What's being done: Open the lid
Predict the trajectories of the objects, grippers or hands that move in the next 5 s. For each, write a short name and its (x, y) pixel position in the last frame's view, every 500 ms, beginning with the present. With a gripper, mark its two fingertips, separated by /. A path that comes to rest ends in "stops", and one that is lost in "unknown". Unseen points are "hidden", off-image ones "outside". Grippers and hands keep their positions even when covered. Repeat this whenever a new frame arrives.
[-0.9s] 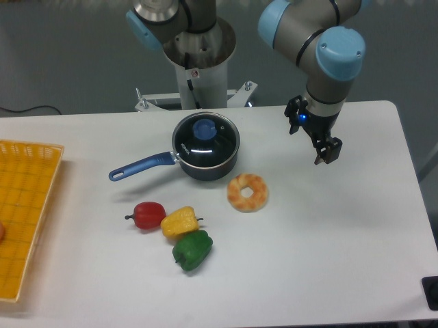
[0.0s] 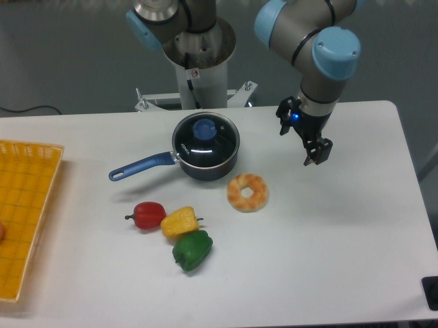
gripper: (305, 165)/(281, 137) (304, 149)/(280, 123) (266, 139)/(246, 111) (234, 140)/(219, 112) (225, 142)/(215, 113) (214, 142)/(209, 112) (203, 144)/(201, 114) (202, 145)/(201, 115) (202, 146)/(201, 116) (200, 149)/(199, 118) (198, 150)/(198, 120)

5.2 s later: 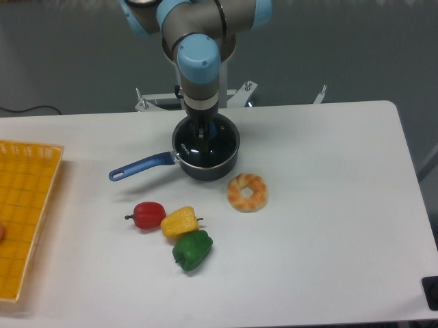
glass pot lid with blue knob: (206, 140) (206, 140) (206, 140) (206, 140) (206, 140) (206, 140) (206, 140) (206, 139) (210, 138) (217, 139) (224, 143)
gripper: (198, 151)/(198, 121) (198, 152)/(197, 122) (196, 150)/(197, 120) (197, 149)/(198, 121) (197, 148)/(199, 122) (198, 146)/(199, 124) (198, 146)/(199, 125) (199, 145)/(200, 125) (202, 142)/(203, 121) (213, 142)/(212, 121) (219, 148)/(218, 127)

